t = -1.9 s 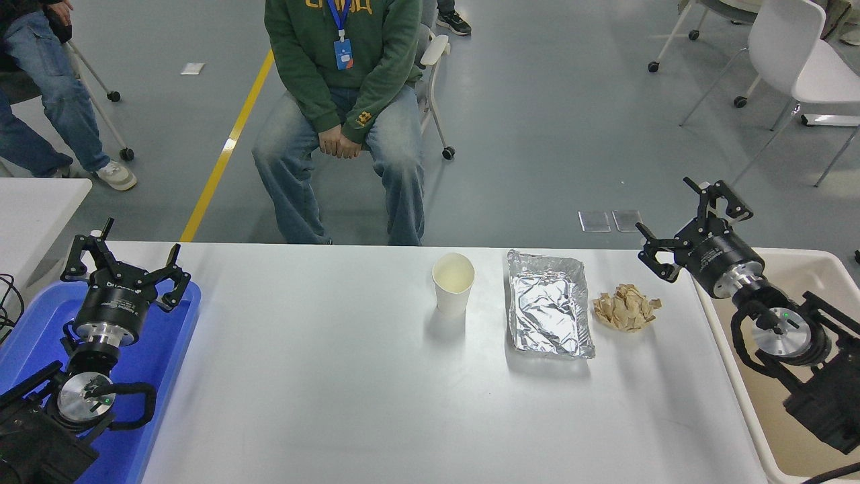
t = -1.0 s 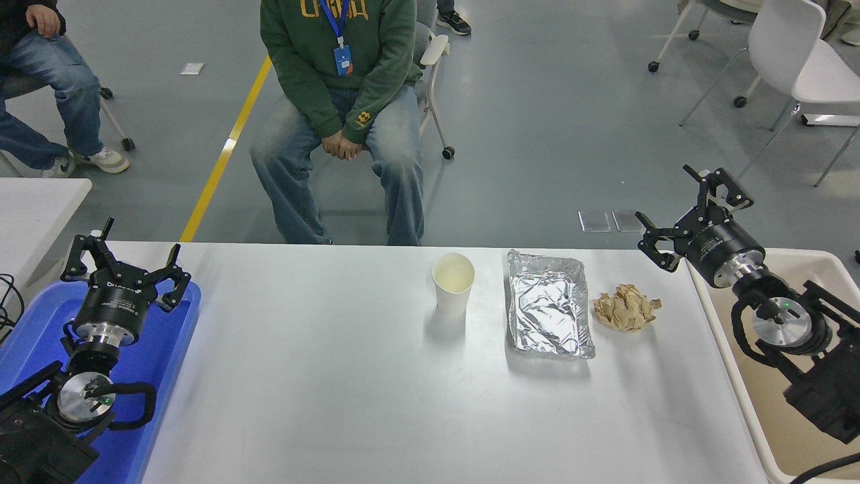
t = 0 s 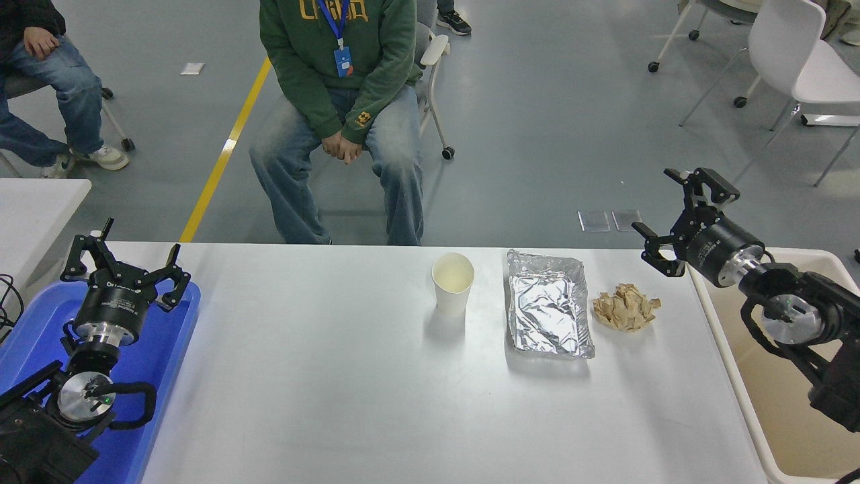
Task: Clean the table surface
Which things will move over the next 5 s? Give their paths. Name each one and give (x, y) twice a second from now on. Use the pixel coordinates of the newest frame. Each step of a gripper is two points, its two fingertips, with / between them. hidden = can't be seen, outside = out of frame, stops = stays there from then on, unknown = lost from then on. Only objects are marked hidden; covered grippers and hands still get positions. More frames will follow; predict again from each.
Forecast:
robot's right gripper: (664, 165)/(634, 215) (582, 156)/(579, 206) (475, 196)/(503, 228) (442, 242)/(484, 252) (472, 244)/(516, 247) (476, 250)/(520, 257) (464, 260)/(507, 274) (458, 267)/(499, 284) (453, 269)/(491, 289) (451, 272)/(483, 290) (453, 278)/(480, 292)

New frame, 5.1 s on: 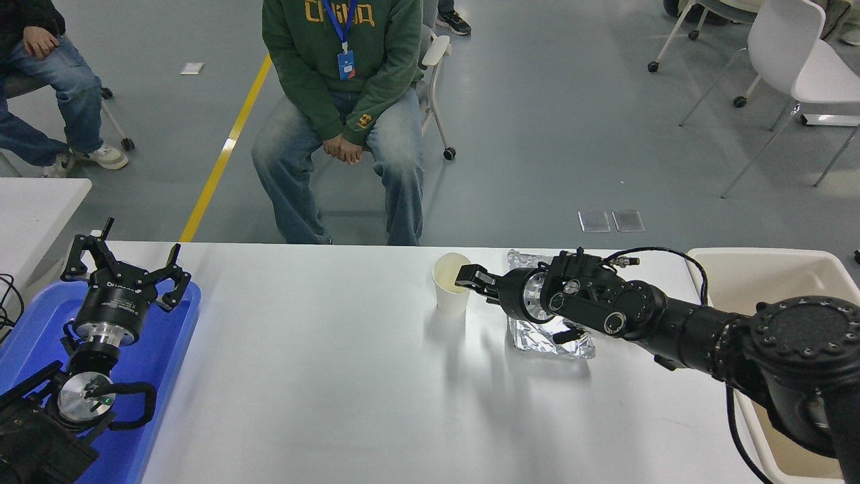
white paper cup: (453, 284) (449, 286) (442, 284) (436, 273) (442, 243) (512, 186) (603, 140) (674, 116) (706, 113) (743, 125) (815, 162)
robot's right gripper: (455, 280)/(476, 292) (463, 291)/(463, 291) (458, 290)/(458, 290) (451, 280)/(451, 280) (458, 248)/(458, 248) (528, 190)/(528, 190) (634, 144)/(634, 144) (701, 124)/(701, 124) (733, 127)/(733, 127) (747, 138)/(747, 138) (855, 170)/(855, 170)

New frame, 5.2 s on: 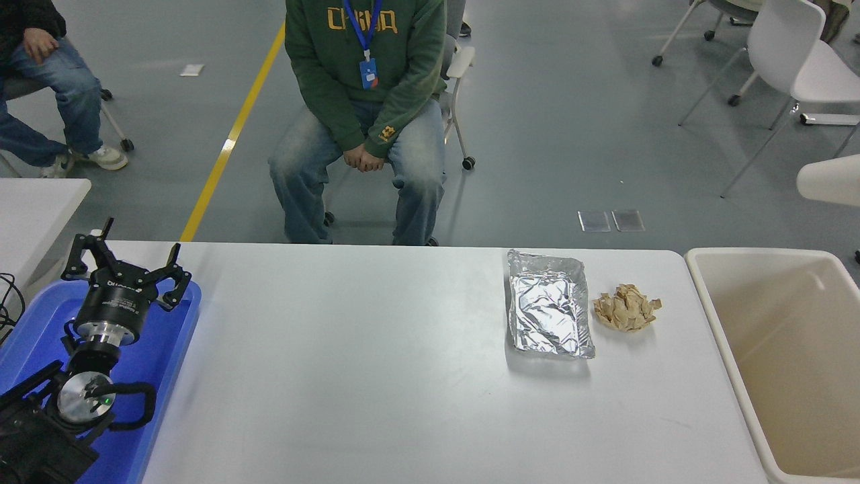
white paper cup: (847, 182) (855, 264) (834, 289) (824, 296) (814, 300) hidden hidden hidden hidden hidden hidden
robot's right gripper: outside outside (858, 298)/(858, 298) (837, 305)/(837, 305) (815, 289)/(854, 333) (821, 277)/(859, 322) (815, 268)/(853, 313) (815, 240)/(838, 288) (755, 185)/(757, 236) (682, 174)/(669, 225) (636, 174)/(603, 221)

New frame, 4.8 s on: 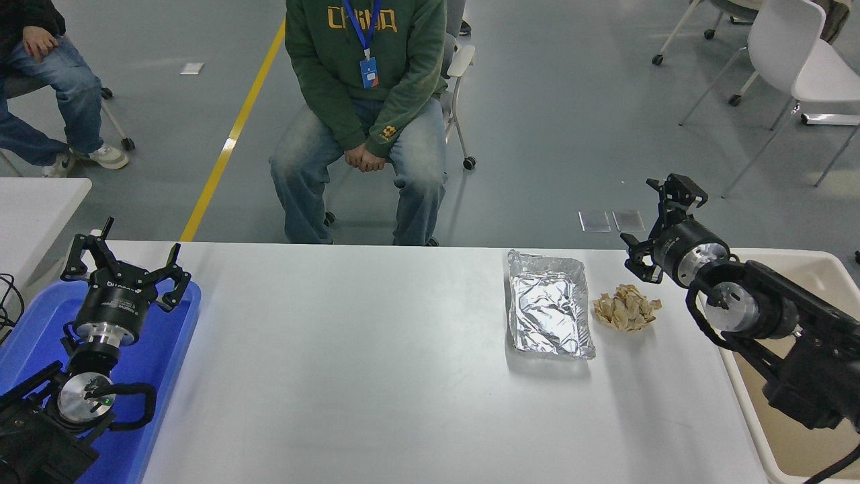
robot's right gripper: (652, 176)/(626, 225) (630, 164)/(592, 208) (632, 158)/(596, 200) (620, 169)/(596, 212) (585, 193)/(575, 233) (581, 192)/(573, 232) (590, 187)/(579, 227) (602, 192)/(598, 231) (571, 222)/(595, 245) (537, 255)/(571, 262) (534, 297)/(573, 291)

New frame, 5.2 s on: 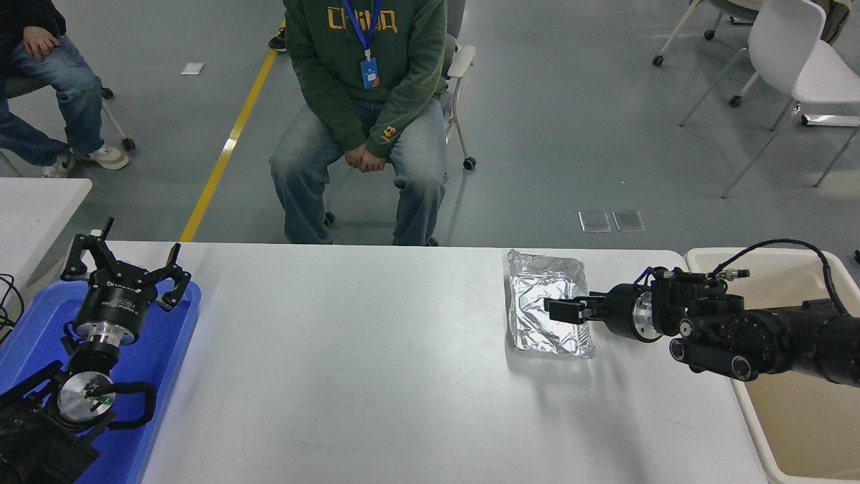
aluminum foil tray: (548, 305) (548, 305) (548, 305) (545, 305) (541, 306) (549, 293) (586, 250) (642, 200) (682, 170) (722, 159) (797, 165)
robot's right gripper: (540, 305)/(581, 298) (547, 317)/(590, 312) (545, 329)/(583, 326) (568, 331)/(568, 331) (567, 327)/(567, 327) (575, 318)/(575, 318) (605, 281)/(605, 281) (665, 228)/(665, 228) (704, 205)/(704, 205) (717, 197)/(717, 197) (808, 200)/(808, 200)

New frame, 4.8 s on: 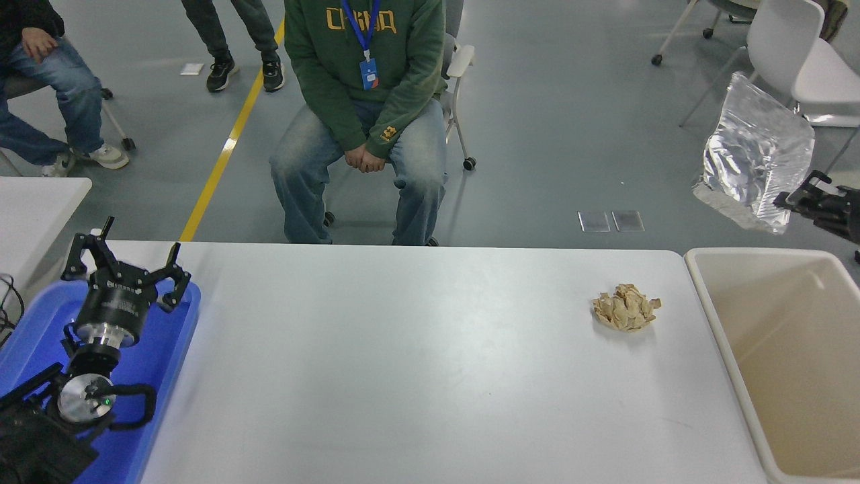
aluminum foil tray: (755, 156) (826, 202) (859, 253) (859, 267) (841, 294) (750, 398) hidden hidden hidden hidden hidden
robot's right gripper: (768, 192)/(768, 192) outside outside outside outside outside outside outside (847, 192)/(854, 244) (792, 155)/(785, 208) (754, 151)/(742, 204)

